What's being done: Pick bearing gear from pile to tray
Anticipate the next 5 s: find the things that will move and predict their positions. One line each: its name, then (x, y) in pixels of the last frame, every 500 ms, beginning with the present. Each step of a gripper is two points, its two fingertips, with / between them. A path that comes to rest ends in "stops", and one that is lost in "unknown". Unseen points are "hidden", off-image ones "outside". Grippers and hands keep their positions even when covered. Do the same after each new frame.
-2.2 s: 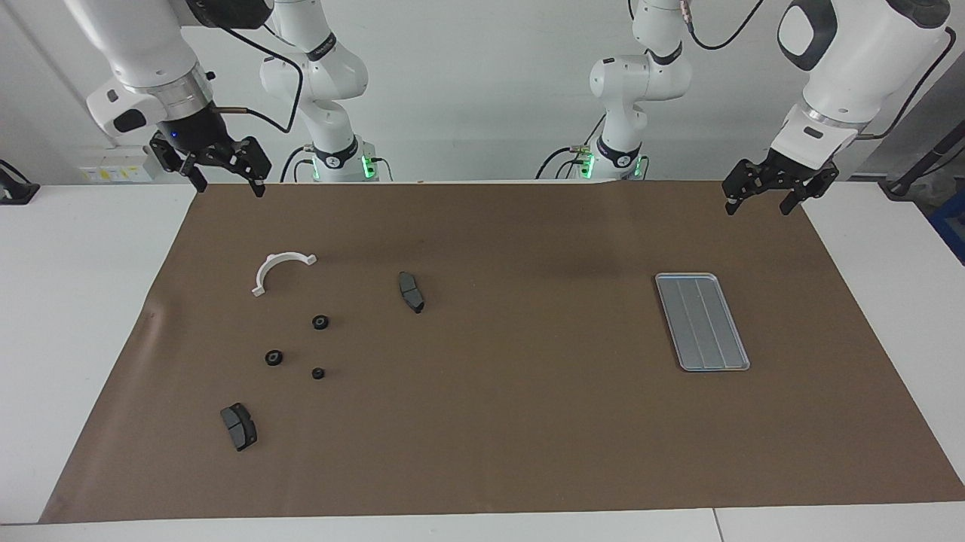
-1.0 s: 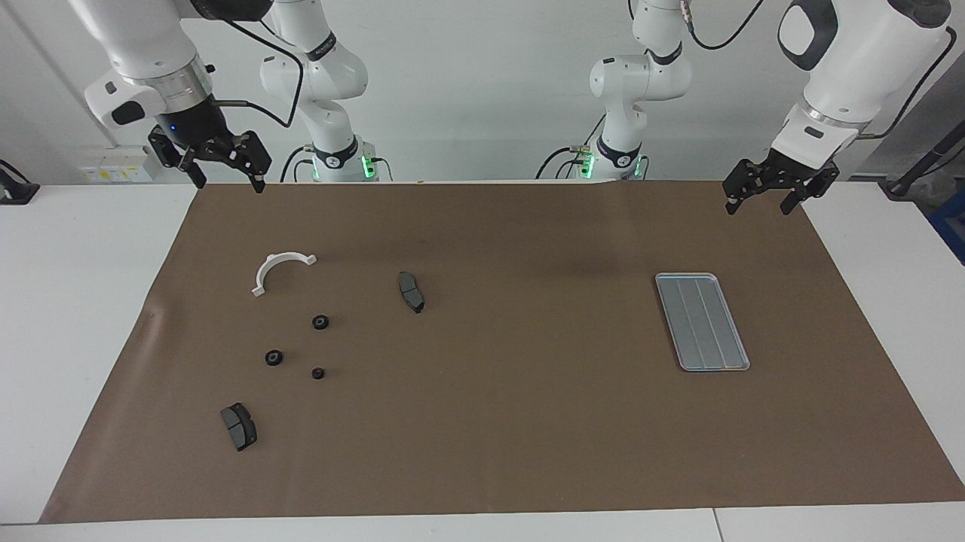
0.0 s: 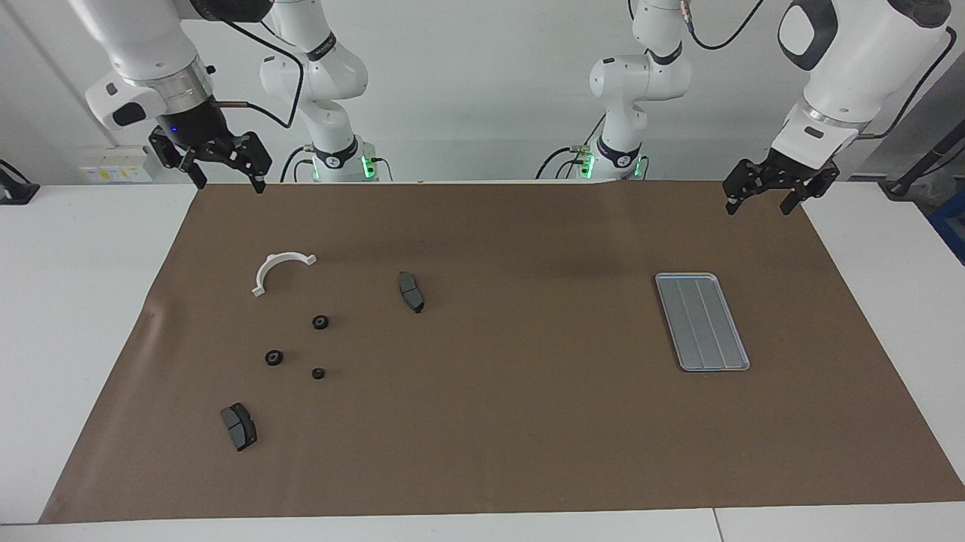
robot's right gripper: (204, 184)/(258, 188) (204, 184)/(258, 188) (202, 184)/(257, 188) (204, 184)/(258, 189) (221, 224)/(274, 225) (254, 305)/(302, 303) (286, 327)/(330, 321) (293, 327)/(334, 318) (296, 327)/(334, 316) (303, 326)/(330, 318) (318, 324)/(333, 320)

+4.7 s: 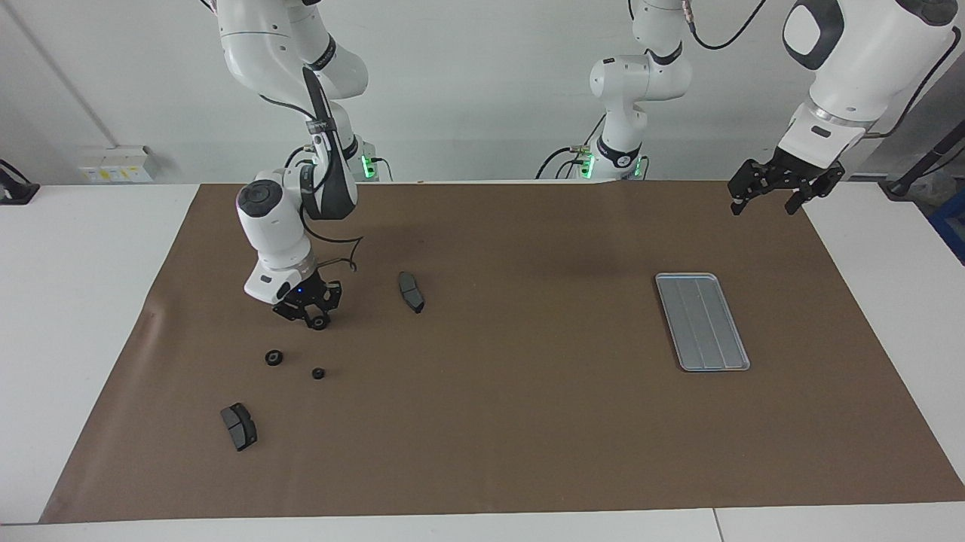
black bearing gear: (320, 322) (327, 319) (353, 308) (489, 282) (531, 291) stops
robot's left gripper: (740, 210)/(791, 209) (740, 210)/(791, 209) (740, 210)/(791, 209) (739, 210)/(790, 209) (743, 210)/(793, 207) (740, 211)/(790, 207) (720, 218)/(768, 213) (608, 262)/(653, 254) (539, 309)/(581, 300) (516, 313)/(554, 303) (513, 304)/(548, 295)
robot's right gripper: (312, 325)/(327, 321) (323, 315)/(339, 311) (394, 286)/(410, 286) (478, 281)/(494, 281) (524, 290)/(539, 291) (521, 293)/(536, 294) (500, 293)/(540, 296) (395, 306)/(442, 309) (294, 336)/(342, 331) (248, 365)/(293, 352) (257, 363)/(299, 347)

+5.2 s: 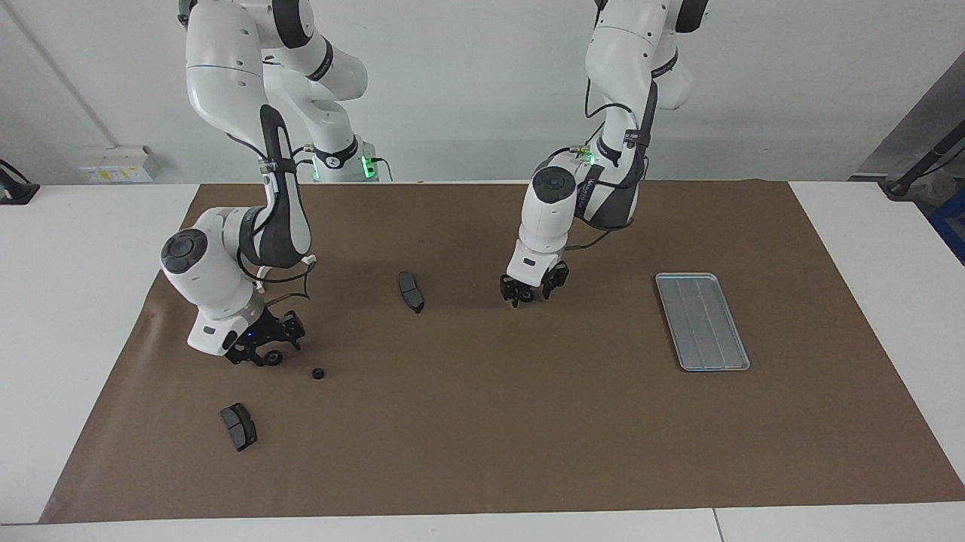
black bearing gear: (526, 295) (526, 296) (535, 298) (606, 310) (671, 319) (693, 309) stops
black bearing gear: (273, 357) (275, 357) (289, 353) (361, 326) (433, 301) (502, 286) (517, 297) stops
robot's left gripper: (514, 305)/(544, 297) (515, 304)/(537, 298) (519, 303)/(532, 299) (561, 318)/(574, 314) (679, 326)/(692, 321) (692, 313)/(706, 311) (681, 312)/(718, 306) (639, 319)/(677, 310) (532, 301)/(571, 296) (503, 305)/(535, 302) (508, 304)/(525, 303)
robot's right gripper: (260, 363)/(297, 347) (268, 364)/(284, 358) (280, 360)/(296, 354) (337, 324)/(354, 321) (430, 303)/(446, 303) (503, 291)/(518, 292) (510, 299)/(528, 299) (481, 305)/(521, 308) (366, 325)/(413, 325) (286, 356)/(333, 351) (288, 377)/(333, 369)

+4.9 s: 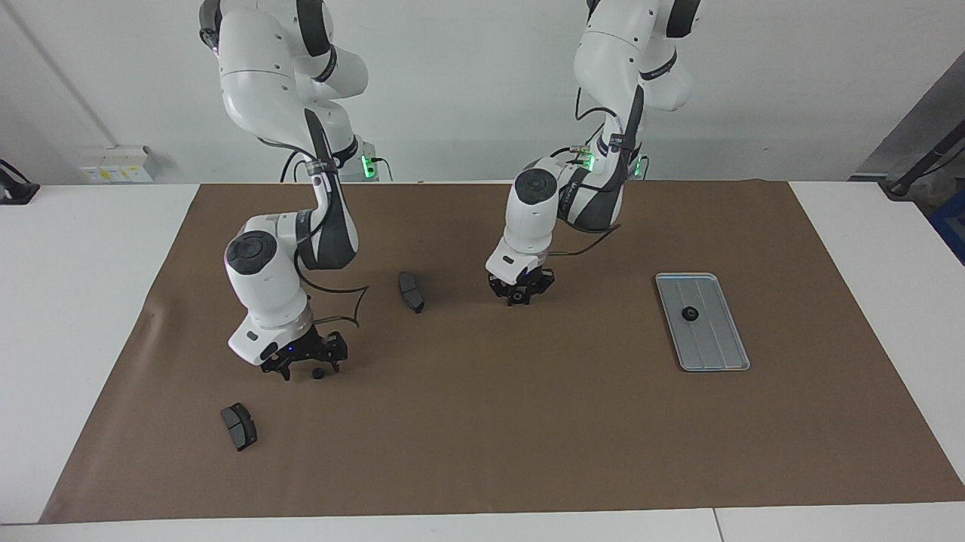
black bearing gear: (519, 297) (519, 297) (593, 319) (671, 315) (711, 307) (709, 304) (709, 304) hidden hidden (709, 304) (709, 304)
small black bearing gear: (318, 373) (318, 373) (318, 373) (320, 372) (343, 357) (419, 314) (503, 289) (529, 290) (529, 294) (529, 294) hidden
robot's left gripper: (506, 304)/(526, 302) (510, 304)/(524, 303) (596, 328)/(610, 323) (673, 324)/(686, 319) (714, 316)/(728, 313) (698, 312)/(727, 307) (696, 328)/(734, 319) (656, 337)/(694, 328) (607, 333)/(645, 324) (549, 321)/(586, 316) (521, 311)/(548, 309)
robot's right gripper: (289, 377)/(334, 370) (292, 374)/(332, 367) (300, 377)/(329, 372) (310, 376)/(321, 374) (331, 362)/(342, 361) (419, 314)/(430, 315) (502, 289)/(512, 290) (526, 295)/(536, 296) (514, 298)/(539, 298) (467, 304)/(509, 307) (374, 298)/(421, 302)

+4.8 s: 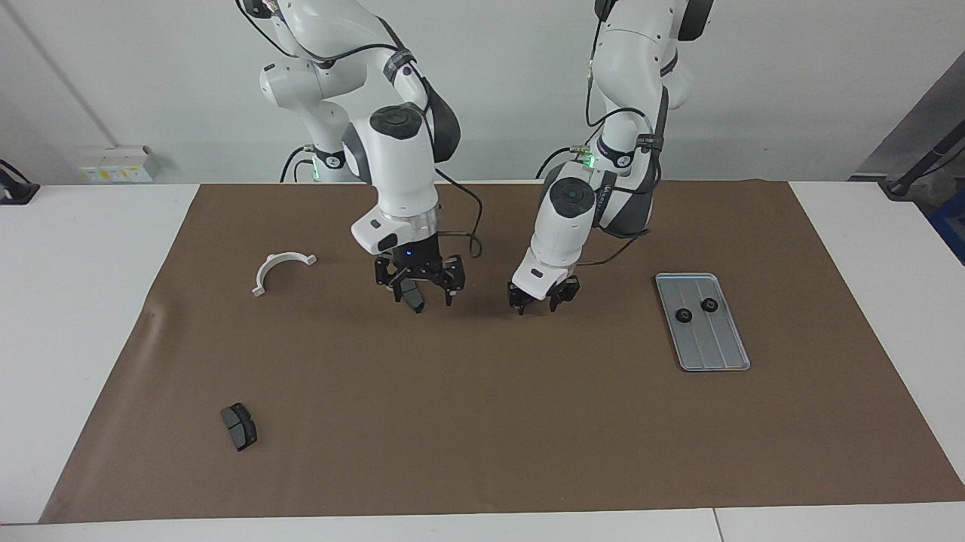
small black bearing gear: hidden hidden (529, 294) (527, 296) (541, 307) (671, 331) (712, 336) stops
robot's left gripper: (521, 314)/(551, 310) (521, 307)/(544, 305) (516, 302)/(535, 301) (520, 301)/(531, 300) (543, 313)/(553, 311) (667, 334)/(678, 332) (711, 339)/(721, 338) (705, 340)/(731, 337) (718, 288)/(763, 287) (735, 222)/(784, 223) (739, 206)/(788, 204)
robot's right gripper: (402, 300)/(448, 303) (307, 283)/(357, 288) (230, 250)/(278, 257) (201, 195)/(252, 203) (176, 184)/(228, 190) stops

